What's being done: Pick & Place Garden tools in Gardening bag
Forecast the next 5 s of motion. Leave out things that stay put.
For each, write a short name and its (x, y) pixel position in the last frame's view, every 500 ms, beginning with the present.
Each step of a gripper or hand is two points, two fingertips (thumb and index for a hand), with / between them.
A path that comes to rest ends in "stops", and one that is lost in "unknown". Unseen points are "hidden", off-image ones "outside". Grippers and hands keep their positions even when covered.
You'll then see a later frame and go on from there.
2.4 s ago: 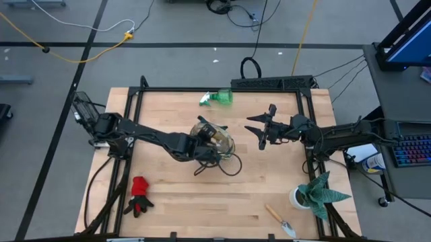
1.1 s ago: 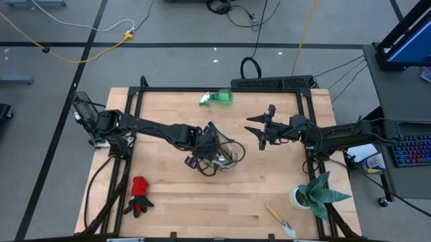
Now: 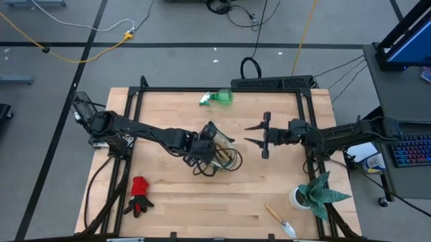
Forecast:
robot's left gripper: (211, 140)/(206, 148) (207, 126)/(204, 136) (199, 112)/(198, 123) (197, 106)/(197, 117) (199, 106)/(197, 118) (199, 99)/(197, 110) (199, 97)/(198, 108) stops
robot's right gripper: (244, 136)/(244, 128) (244, 145)/(245, 137) (240, 148)/(241, 140) (234, 157)/(234, 149) (236, 170)/(237, 163) (250, 174)/(253, 168) (258, 186)/(261, 181) (261, 201)/(264, 196) (267, 205)/(272, 201) (266, 213)/(271, 208) (269, 213)/(273, 208)

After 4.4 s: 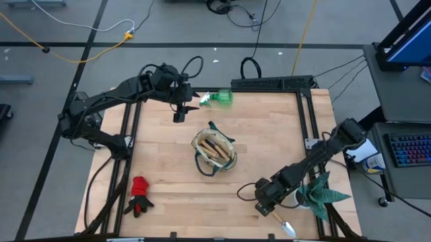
beige gardening bag with green handles: (214, 149) (214, 149) (214, 149) (214, 149) (214, 149) (214, 149) (214, 149) (214, 149) (214, 149) (214, 149) (223, 147)
trowel with wooden handle: (281, 221) (281, 221) (282, 220) (280, 214) (269, 199) (254, 179) (245, 162) (240, 148) (230, 134) (222, 136) (226, 137)
robot's right gripper: (267, 211)/(272, 207) (270, 214)/(274, 209) (270, 210)/(272, 207) (268, 209)/(270, 206) (256, 193)/(257, 191) (245, 172)/(246, 169) (236, 162)/(237, 160) (235, 146)/(235, 143) (226, 124)/(227, 122) (218, 128)/(219, 126) (226, 130)/(228, 128)

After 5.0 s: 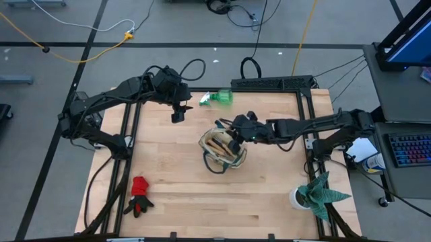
beige gardening bag with green handles: (223, 147) (227, 146) (232, 144) (235, 143) stops
trowel with wooden handle: (226, 137) (228, 138) (231, 138) (233, 138) stops
robot's left gripper: (191, 97)/(192, 107) (193, 99)/(194, 109) (193, 100)/(194, 110) (193, 100)/(194, 110) (193, 100)/(194, 110) (192, 104)/(193, 114) (191, 104)/(193, 114) (191, 104)/(193, 114) (188, 99)/(191, 108) (194, 94)/(196, 104) (204, 93)/(205, 103)
robot's right gripper: (226, 130)/(228, 128) (228, 132)/(229, 129) (226, 134)/(227, 131) (224, 140)/(225, 136) (223, 139)/(224, 133) (223, 141)/(224, 131) (225, 137)/(226, 127) (229, 132)/(231, 121) (235, 126)/(237, 116) stops

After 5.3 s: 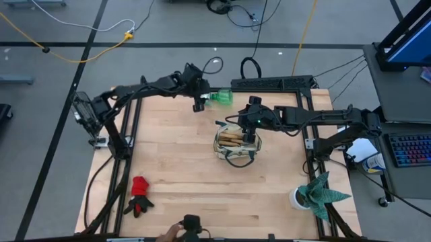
green spray bottle: (218, 97) (218, 97) (218, 97) (217, 98) (216, 98) (216, 98) (220, 101) (223, 104) (230, 113) (238, 123) (244, 129)
human hand: (181, 237)/(183, 225) (184, 227)/(189, 217) (186, 220)/(190, 211) (186, 220)/(191, 212) (185, 222)/(190, 214) (184, 225)/(188, 217) outside outside outside outside outside
robot's left gripper: (207, 90)/(208, 99) (211, 90)/(212, 99) (212, 90)/(212, 98) (213, 95)/(213, 103) (211, 98)/(211, 102) (208, 95)/(209, 100) (208, 88)/(209, 93) (215, 98)/(215, 104) (223, 110)/(223, 116) (230, 119)/(230, 125) (237, 125)/(236, 132)
robot's right gripper: (237, 122)/(239, 113) (236, 121)/(238, 111) (237, 121)/(239, 111) (236, 122)/(238, 112) (236, 122)/(238, 112) (236, 122)/(238, 112) (236, 122)/(239, 113) (240, 124)/(243, 115) (246, 128)/(249, 118) (261, 133)/(265, 124) (262, 135)/(265, 126)

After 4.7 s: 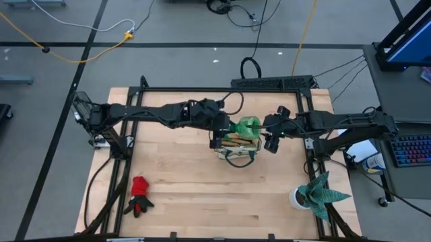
beige gardening bag with green handles: (238, 143) (238, 143) (238, 143) (236, 143) (233, 142) (232, 141) (229, 141) (227, 142) stops
green spray bottle: (242, 128) (246, 130) (242, 132) (237, 136) (235, 136) (233, 136) (231, 136) (228, 138) stops
robot's left gripper: (234, 124)/(234, 130) (240, 126)/(239, 133) (235, 127)/(235, 133) (228, 130)/(228, 136) (226, 132)/(225, 138) (221, 132)/(221, 138) (221, 131)/(220, 139) (222, 127)/(220, 137) (221, 128)/(220, 138) (230, 127)/(229, 138) (231, 127)/(231, 138)
robot's right gripper: (261, 134)/(265, 125) (262, 137)/(266, 128) (266, 138)/(270, 129) (266, 138)/(270, 129) (266, 138)/(270, 129) (264, 137)/(268, 129) (257, 138)/(260, 129) (241, 135)/(243, 127) (238, 132)/(238, 132) (239, 133)/(239, 133) (237, 143)/(237, 140)

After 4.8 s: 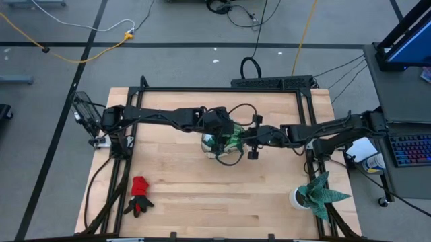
robot's left gripper: (231, 126)/(230, 137) (234, 131)/(233, 138) (233, 131)/(233, 136) (230, 132)/(229, 138) (221, 134)/(221, 139) (219, 137)/(218, 142) (217, 144)/(217, 149) (217, 146)/(217, 151) (217, 145)/(217, 150) (217, 139)/(217, 144) (219, 145)/(219, 150)
robot's right gripper: (238, 135)/(239, 134) (240, 147)/(240, 141) (239, 147)/(238, 141) (239, 143)/(239, 141) (239, 144)/(239, 144) (238, 141)/(238, 141) (240, 148)/(240, 148) stops

